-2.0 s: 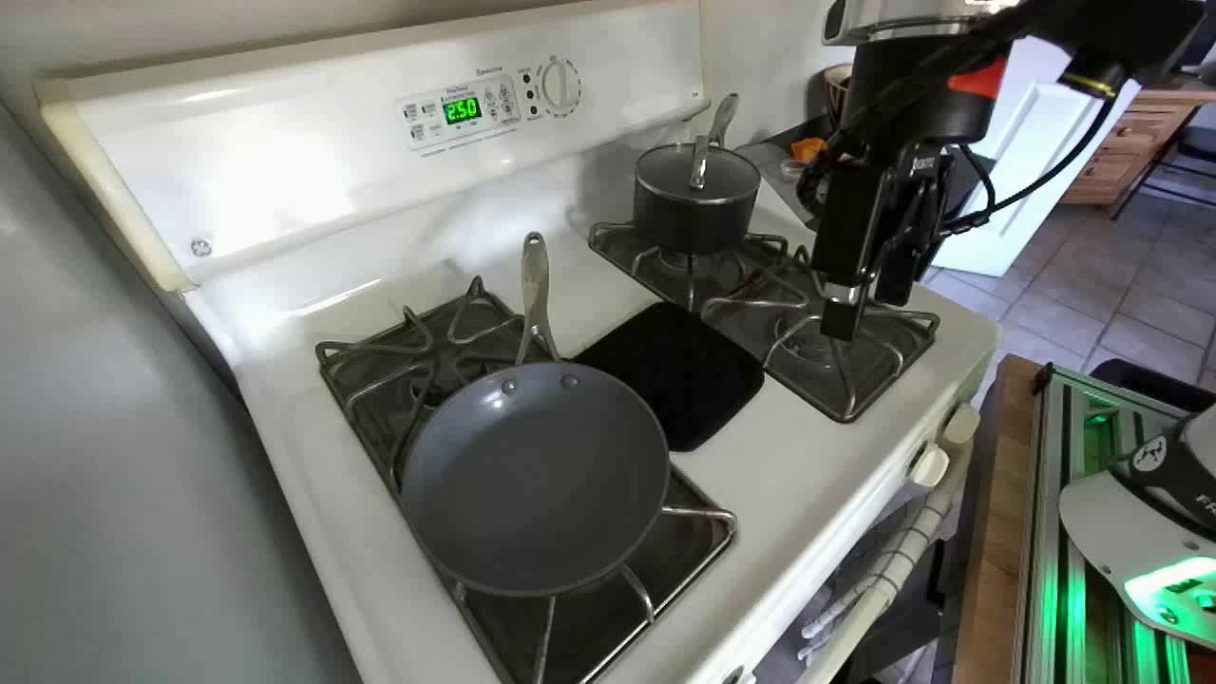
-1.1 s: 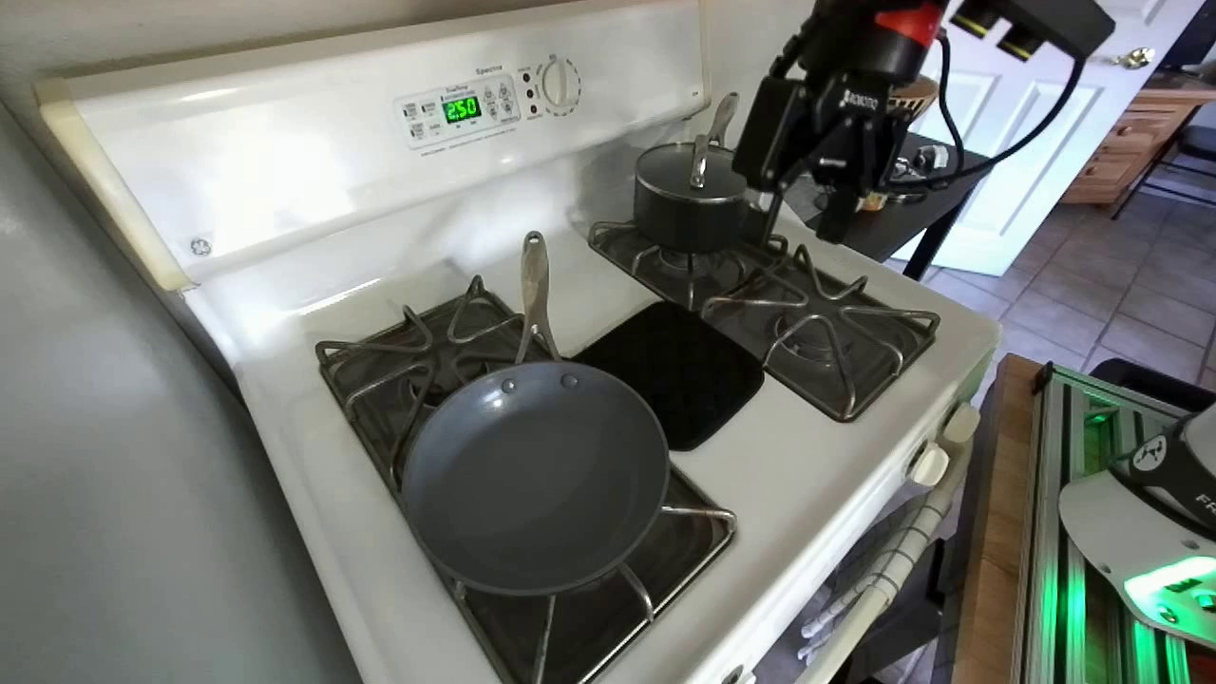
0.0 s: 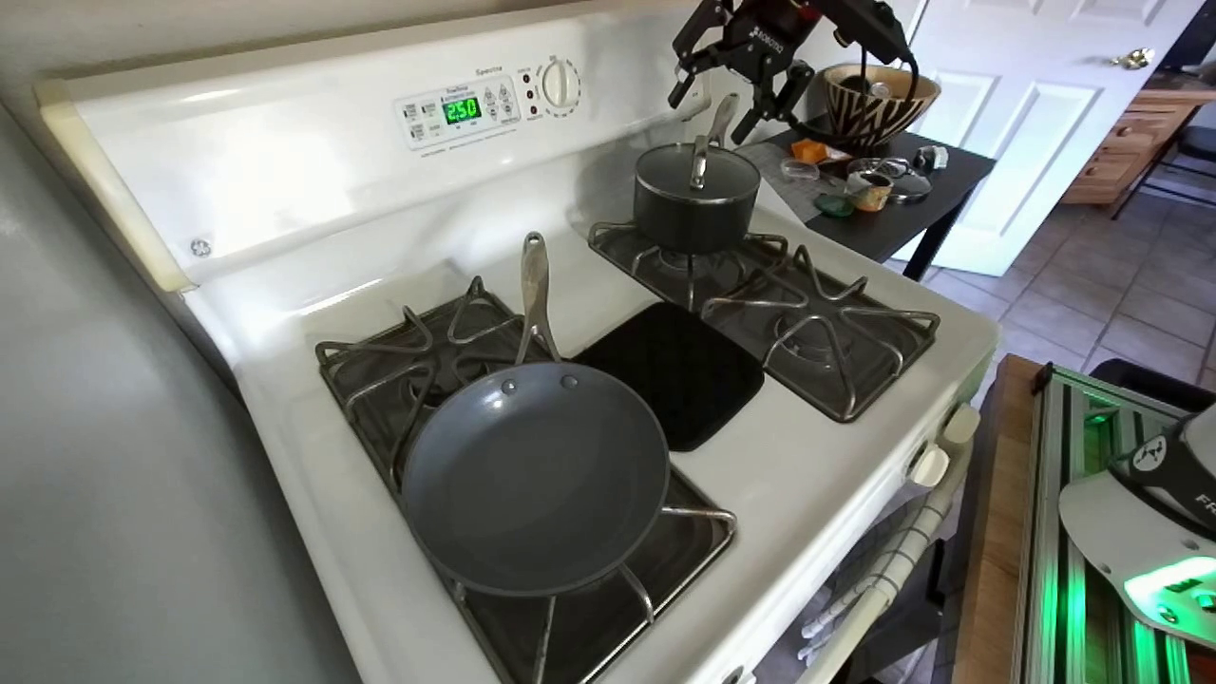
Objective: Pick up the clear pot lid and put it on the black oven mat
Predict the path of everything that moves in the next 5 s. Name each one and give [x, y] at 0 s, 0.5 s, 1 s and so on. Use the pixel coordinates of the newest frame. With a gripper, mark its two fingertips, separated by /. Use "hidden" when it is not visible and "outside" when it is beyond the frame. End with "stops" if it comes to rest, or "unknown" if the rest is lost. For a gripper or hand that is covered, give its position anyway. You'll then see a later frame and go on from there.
gripper: [732, 141]/[674, 110] [731, 143]/[673, 113] [736, 148]/[680, 122] [724, 154]/[671, 132] [707, 160]/[667, 145] [696, 160]/[672, 151] [686, 158]/[680, 156] [685, 158]/[681, 156] [684, 156]/[680, 154] stops

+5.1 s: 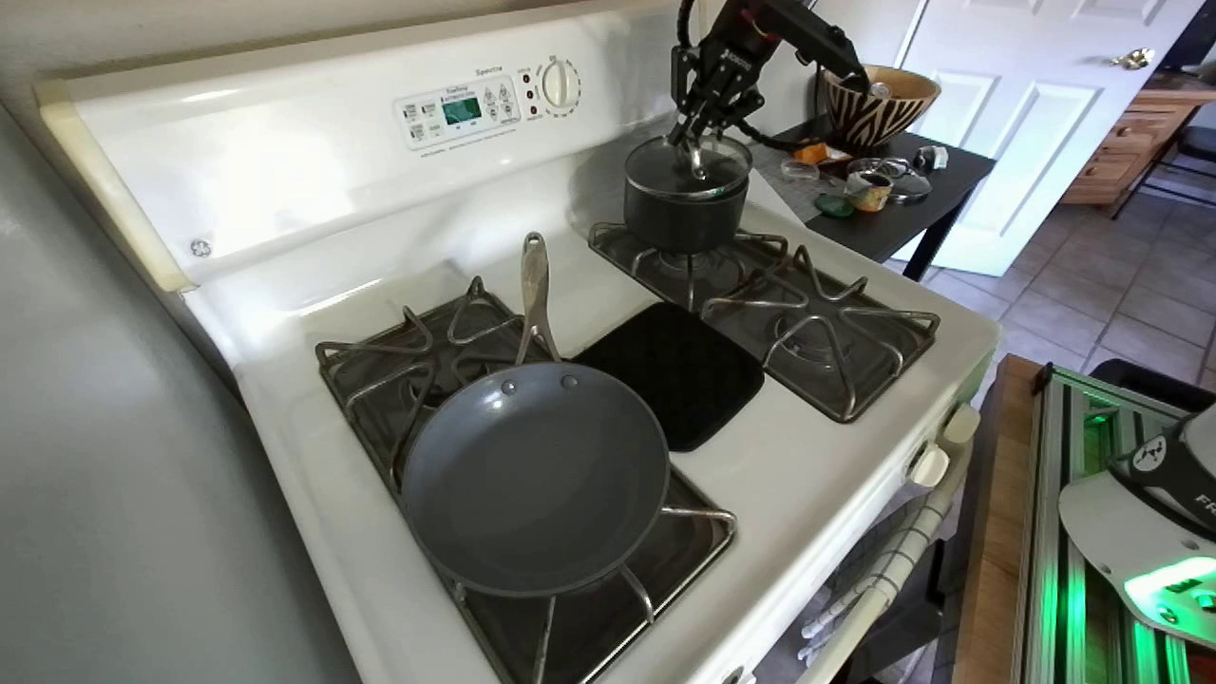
clear glass pot lid: [688, 163] [687, 168] [686, 171] [686, 171] [684, 171] [684, 164] [687, 153] [696, 147] [710, 198] [717, 259] [708, 303]
gripper: [682, 149]/[677, 147] [684, 152]/[676, 148] [696, 159]/[657, 135] [677, 161]/[659, 148] [669, 160]/[669, 160] [669, 156]/[669, 156] [670, 134]/[670, 134] [681, 125]/[681, 125] [697, 183]/[697, 183] [702, 248]/[702, 248] [694, 295]/[694, 295]

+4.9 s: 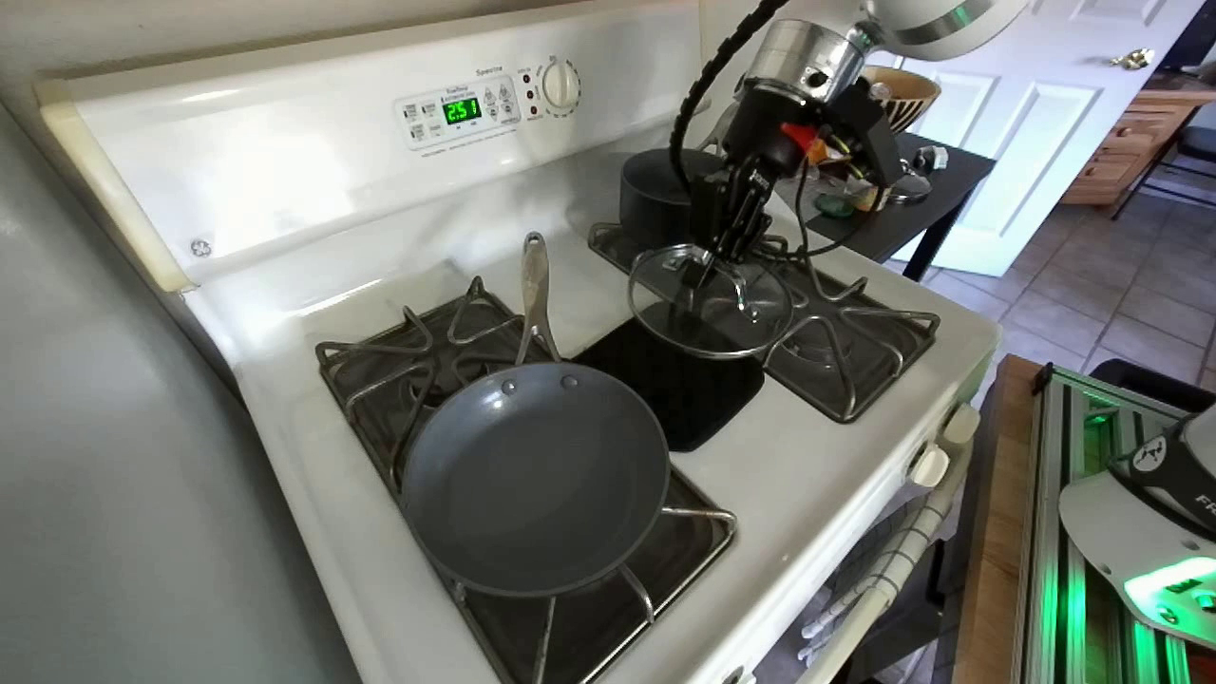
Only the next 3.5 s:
clear glass pot lid: [711, 300] [686, 323] [663, 342] [657, 352] stops
gripper: [695, 290]/[695, 290] [671, 316]/[671, 316] [645, 338]/[645, 338] [643, 349]/[643, 349] [650, 349]/[650, 349] [656, 346]/[649, 348] [669, 305]/[642, 315] [683, 230]/[657, 238]

